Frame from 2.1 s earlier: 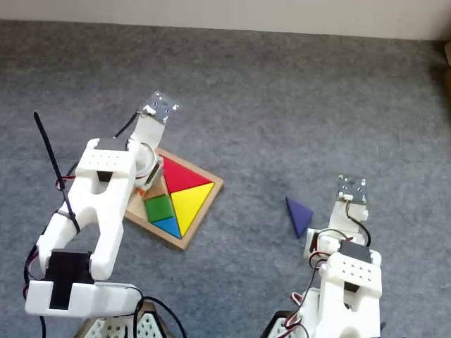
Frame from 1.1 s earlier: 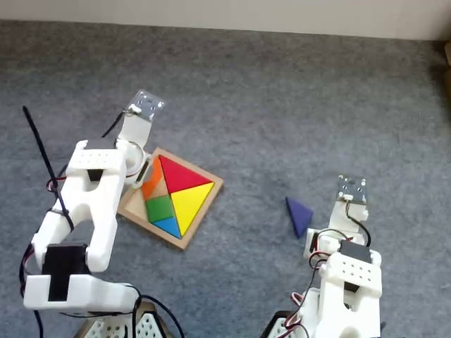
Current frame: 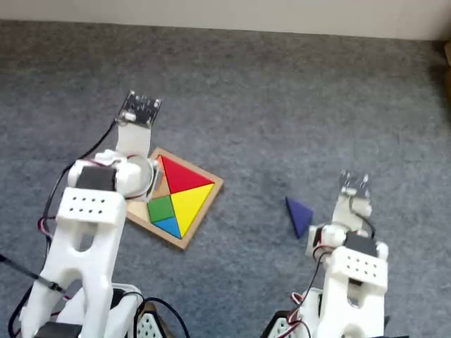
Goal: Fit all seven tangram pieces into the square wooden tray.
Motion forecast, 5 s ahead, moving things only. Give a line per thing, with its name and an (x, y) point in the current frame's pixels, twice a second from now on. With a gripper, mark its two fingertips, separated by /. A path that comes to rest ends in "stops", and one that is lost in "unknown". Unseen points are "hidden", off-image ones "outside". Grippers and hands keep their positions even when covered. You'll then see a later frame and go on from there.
left gripper: (150, 190)/(146, 188) (141, 202)/(137, 200) (140, 205)/(135, 203) stops
right gripper: (315, 242)/(320, 243) (291, 211)/(296, 211) (284, 212)/(298, 211) (288, 210)/(312, 209) (288, 216)/(313, 214) (288, 218)/(312, 215) (288, 218)/(311, 214) (289, 218)/(310, 212) (289, 216)/(307, 210) (288, 218)/(305, 212) (284, 219)/(300, 212)

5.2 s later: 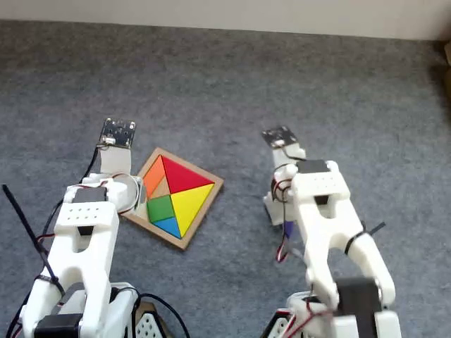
purple triangle: (289, 218) (227, 205) hidden hidden (160, 200) hidden (156, 200) (156, 200) (155, 201) (152, 204) (148, 204)
left gripper: (135, 204)/(130, 203) (104, 201)/(100, 201) (82, 201)/(78, 202) (76, 202)/(72, 203) (71, 204)/(67, 205) (81, 197)/(76, 198) (104, 179)/(100, 179) (151, 184)/(147, 182) (170, 198)/(165, 195) (170, 206)/(166, 204) (164, 201)/(161, 198)
right gripper: (281, 220)/(297, 212) (221, 211)/(235, 200) (192, 213)/(196, 198) (171, 211)/(169, 195) (163, 207)/(159, 188) (193, 202)/(194, 185) (267, 196)/(280, 192) (294, 190)/(302, 191) (297, 179)/(302, 179) stops

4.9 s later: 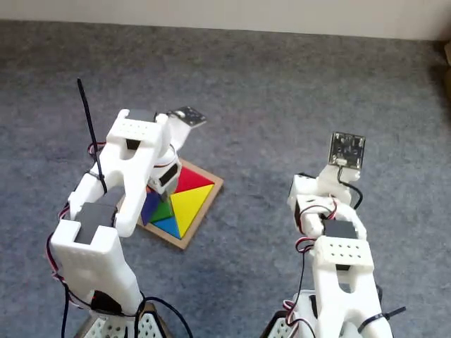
orange parallelogram: (154, 177) (154, 177) (154, 177) (154, 177) (154, 177) (154, 177) (154, 177) (154, 177) (154, 177) (161, 179) (174, 183)
purple triangle: (149, 204) (144, 204) (137, 203) (137, 203) (137, 204) (137, 204) (137, 204) (137, 204) (137, 204) (150, 207) (172, 213)
square wooden tray: (170, 197) (170, 197) (170, 197) (170, 197) (170, 197) (170, 197) (170, 197) (170, 197) (170, 197) (180, 197) (197, 197)
left gripper: (166, 201)/(162, 199) (159, 199)/(155, 196) (149, 190)/(146, 187) (144, 184)/(140, 182) (149, 204)/(144, 201) (142, 188)/(137, 185) (143, 208)/(139, 205) (137, 200)/(133, 197) (125, 198)/(121, 195) (134, 202)/(130, 199) (157, 207)/(153, 205)

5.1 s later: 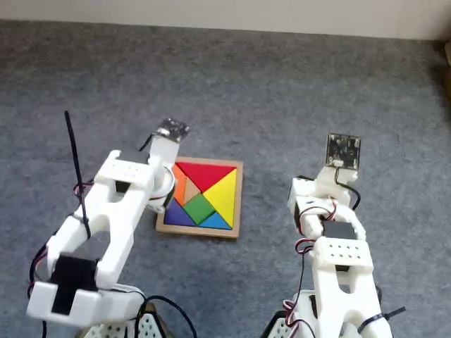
left gripper: (162, 208)/(158, 206) (151, 208)/(147, 206) (140, 187)/(136, 186) (134, 174)/(129, 174) (132, 176)/(126, 176) (138, 220)/(133, 219) (140, 244)/(136, 243) stops
right gripper: (296, 181)/(302, 181) (296, 181)/(302, 181) (296, 181)/(302, 181) (296, 181)/(302, 181) (296, 183)/(301, 183) (295, 184)/(301, 184) (295, 184)/(301, 184) (295, 184)/(301, 184) (296, 183)/(301, 182) (299, 176)/(304, 175) (302, 168)/(306, 168)

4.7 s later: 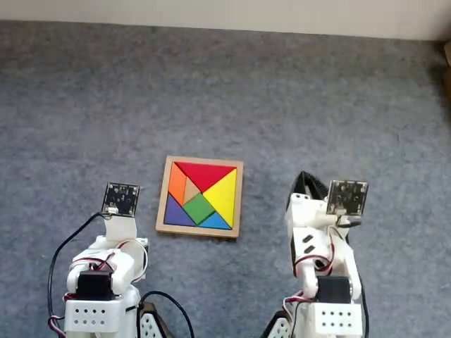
right gripper: (301, 172)/(305, 172) (303, 166)/(307, 166) (293, 176)/(297, 176) (278, 202)/(283, 202) (278, 239)/(283, 239) stops

